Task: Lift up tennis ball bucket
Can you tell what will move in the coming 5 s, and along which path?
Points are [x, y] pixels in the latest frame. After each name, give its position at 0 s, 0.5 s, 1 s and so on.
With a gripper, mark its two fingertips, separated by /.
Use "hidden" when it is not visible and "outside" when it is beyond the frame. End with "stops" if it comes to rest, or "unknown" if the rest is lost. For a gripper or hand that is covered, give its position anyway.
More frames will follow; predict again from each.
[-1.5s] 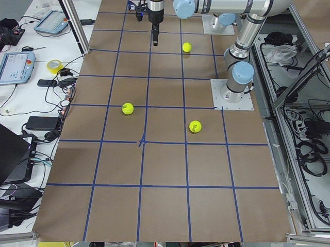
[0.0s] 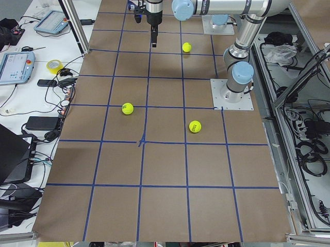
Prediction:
white and blue tennis ball can: [133, 5] [133, 5] [133, 5] [133, 5] [133, 5] [133, 3] [133, 5] [133, 17] [133, 29] [136, 40] [143, 51]
robot's left gripper: [155, 48]/[155, 37] [154, 49]/[155, 38] [155, 49]/[155, 38] [154, 49]/[155, 38] [154, 49]/[155, 38] [154, 49]/[155, 39] [154, 49]/[155, 39] [154, 49]/[155, 39] [154, 49]/[154, 39] [152, 56]/[151, 45] [152, 57]/[151, 46]
robot's right gripper: outside outside [136, 4]/outside [139, 9]/[140, 4] [140, 11]/[141, 5] [141, 11]/[141, 7] [140, 7]/[139, 3] [138, 13]/[135, 9] [138, 28]/[133, 25] [143, 43]/[135, 41] [151, 55]/[142, 54]

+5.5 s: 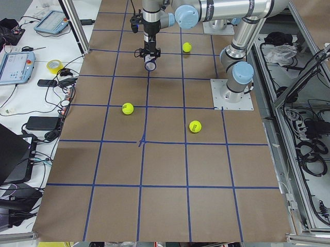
robot's left gripper: [152, 57]/[152, 46] [152, 58]/[152, 46] [152, 58]/[151, 47] [151, 58]/[151, 46] [151, 62]/[150, 49] [147, 68]/[147, 55] [144, 71]/[143, 58] [144, 72]/[142, 59] stops
robot's right gripper: [155, 62]/[146, 62] [156, 61]/[144, 61] [151, 50]/[139, 49] [146, 26]/[134, 23] [147, 5]/outside outside outside stops

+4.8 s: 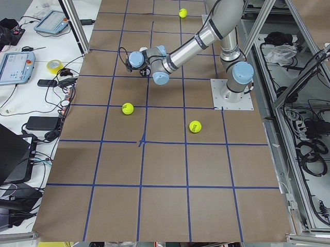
white and blue tennis ball can: [144, 61] [143, 61] [143, 61] [139, 57] [134, 53] [129, 51] [130, 52] stops
robot's left gripper: [146, 73]/[144, 61] [146, 70]/[145, 64] [143, 65]/[143, 65] [136, 55]/[136, 55] [133, 49]/[133, 49] [129, 43]/[129, 43] [128, 42]/[128, 42] [129, 44]/[129, 44] [131, 45]/[131, 42] [133, 40]/[134, 30] [138, 31]/[139, 21]

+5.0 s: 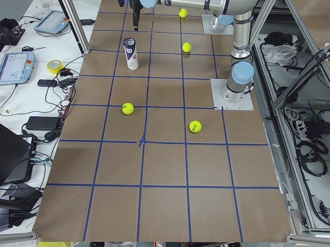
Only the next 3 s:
robot's left gripper: [137, 31]/[138, 21] [146, 33]/[147, 23] [155, 41]/[155, 31] [156, 45]/[156, 34] stops

